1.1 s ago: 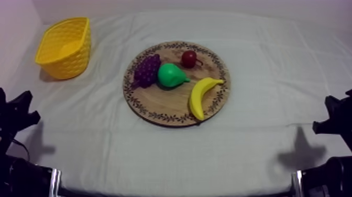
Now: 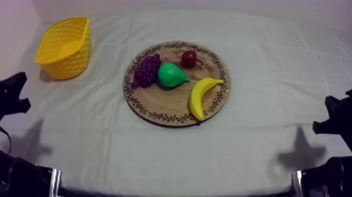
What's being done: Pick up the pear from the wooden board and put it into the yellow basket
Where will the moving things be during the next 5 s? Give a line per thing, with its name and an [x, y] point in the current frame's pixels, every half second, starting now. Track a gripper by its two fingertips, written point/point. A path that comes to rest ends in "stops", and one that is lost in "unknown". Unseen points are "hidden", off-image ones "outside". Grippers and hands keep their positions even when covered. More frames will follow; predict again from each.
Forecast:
green toy pear: [172, 75] [172, 75] [172, 75] [172, 75] [172, 75] [172, 75] [172, 75] [172, 76] [172, 76] [171, 73] [154, 42]
robot's left gripper: [26, 80]/[26, 80] [22, 34]/[22, 35] outside outside outside [156, 25]/[160, 35] [154, 34]/[166, 68] [162, 53]/[172, 84] [167, 64]/[175, 92] [169, 69]/[175, 89] [151, 48]/[161, 67]

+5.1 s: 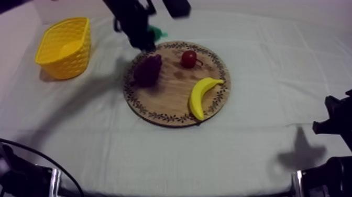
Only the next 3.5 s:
green toy pear: [150, 34] hidden [55, 11] [58, 33] [63, 54] [68, 58] stops
robot's left gripper: [142, 35]/[155, 53] outside outside/[67, 0] [51, 21]/[70, 27] [40, 5]/[63, 10] outside [1, 40]/[2, 40] [27, 94]/[27, 94]

